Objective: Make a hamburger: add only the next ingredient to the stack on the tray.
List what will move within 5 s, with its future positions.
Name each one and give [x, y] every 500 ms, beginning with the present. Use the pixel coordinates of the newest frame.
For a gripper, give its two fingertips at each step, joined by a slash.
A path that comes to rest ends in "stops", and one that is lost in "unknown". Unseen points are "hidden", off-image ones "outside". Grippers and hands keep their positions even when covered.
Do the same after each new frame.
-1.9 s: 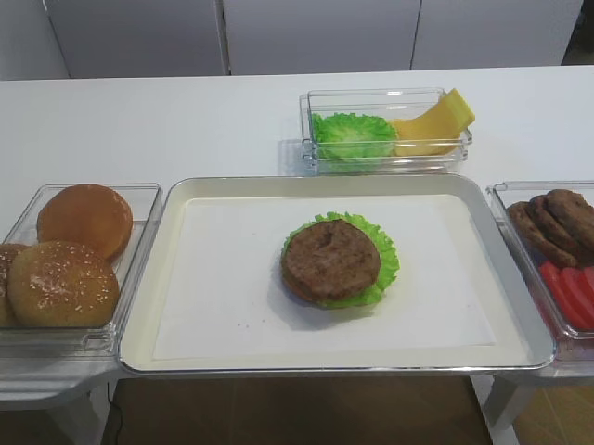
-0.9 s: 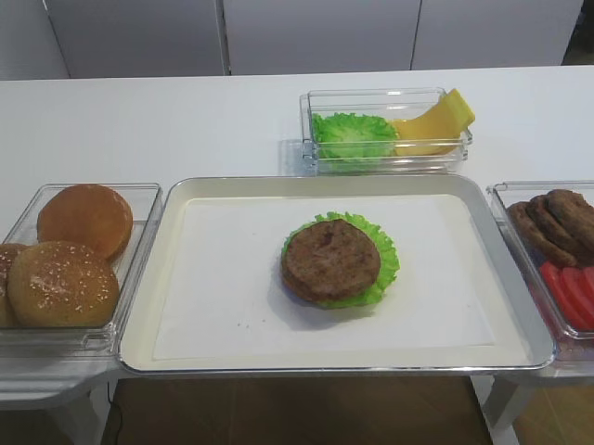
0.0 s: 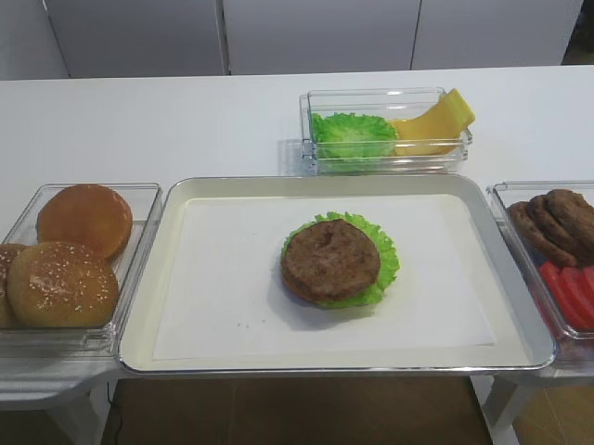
yellow cheese slice: [437, 125] [437, 125] [437, 125] [437, 125] [438, 125] [439, 125] [441, 121] [444, 118] [449, 114] [468, 103] [454, 122]
robot's right gripper: outside outside [591, 86]/outside [482, 84]/[521, 91] [460, 112]/[484, 116] [458, 118]/[473, 121] [460, 119]/[466, 121] [463, 118]/[464, 118] [466, 97]/[467, 97] [482, 55]/[482, 55] [483, 100]/[483, 100]

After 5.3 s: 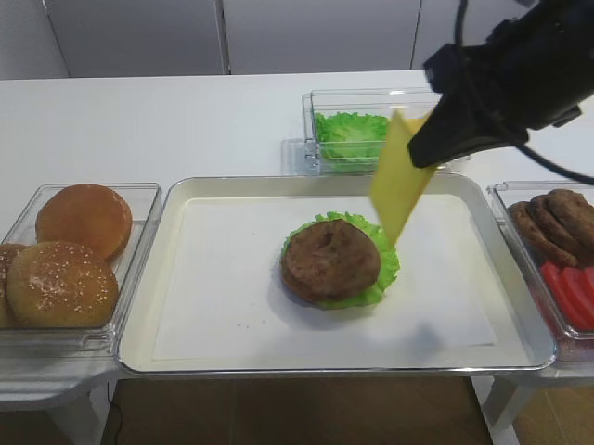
yellow cheese slice: [401, 175] [290, 229] [300, 247] [323, 252] [327, 256] [334, 257] stops
robot's right gripper: [403, 160]/[403, 160] [294, 209]/[294, 209] [312, 232]/[313, 232] [356, 234]/[356, 234] [362, 241]/[362, 241] [370, 239]/[371, 239] [350, 246]/[391, 232] [408, 212]/[457, 195] outside outside outside

